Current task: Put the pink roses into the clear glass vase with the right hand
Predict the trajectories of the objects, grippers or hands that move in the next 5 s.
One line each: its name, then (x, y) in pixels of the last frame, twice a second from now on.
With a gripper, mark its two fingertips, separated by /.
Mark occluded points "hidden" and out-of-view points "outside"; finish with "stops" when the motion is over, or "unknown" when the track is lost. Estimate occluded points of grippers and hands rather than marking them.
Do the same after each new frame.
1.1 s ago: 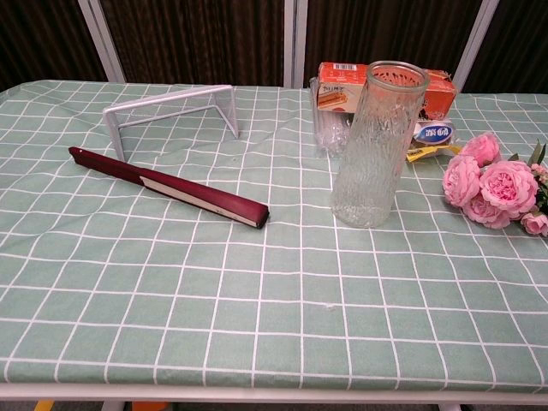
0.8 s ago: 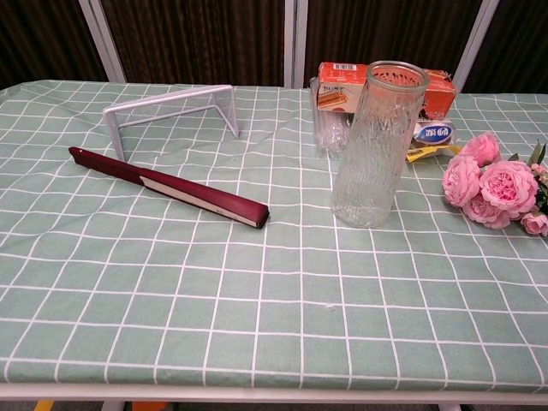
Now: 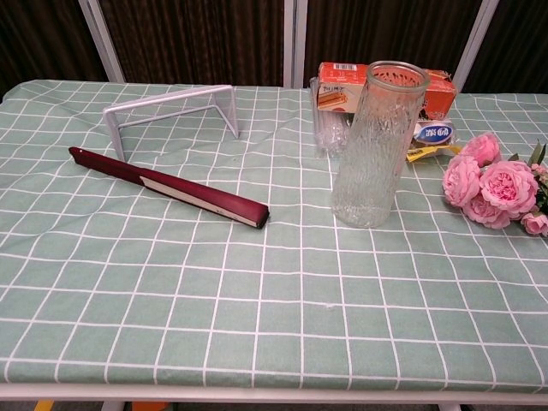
pink rose bouquet: (505, 184) (505, 184) (505, 184) (503, 187) (507, 176) (509, 127) hidden hidden (420, 9) (423, 14) (428, 24)
black robot gripper: outside (516, 119)/(546, 197) (497, 144)/(518, 229) (490, 155)/(502, 223) (502, 150)/(508, 191) (514, 101)/(518, 141) outside outside outside outside (434, 1)/(444, 5)

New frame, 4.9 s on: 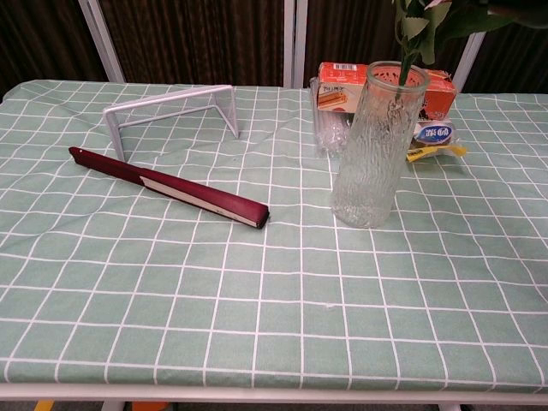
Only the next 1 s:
pink rose bouquet: (431, 21) (419, 36) (409, 41)
black robot gripper: (437, 0)/(445, 0) (424, 4)/(437, 24) outside

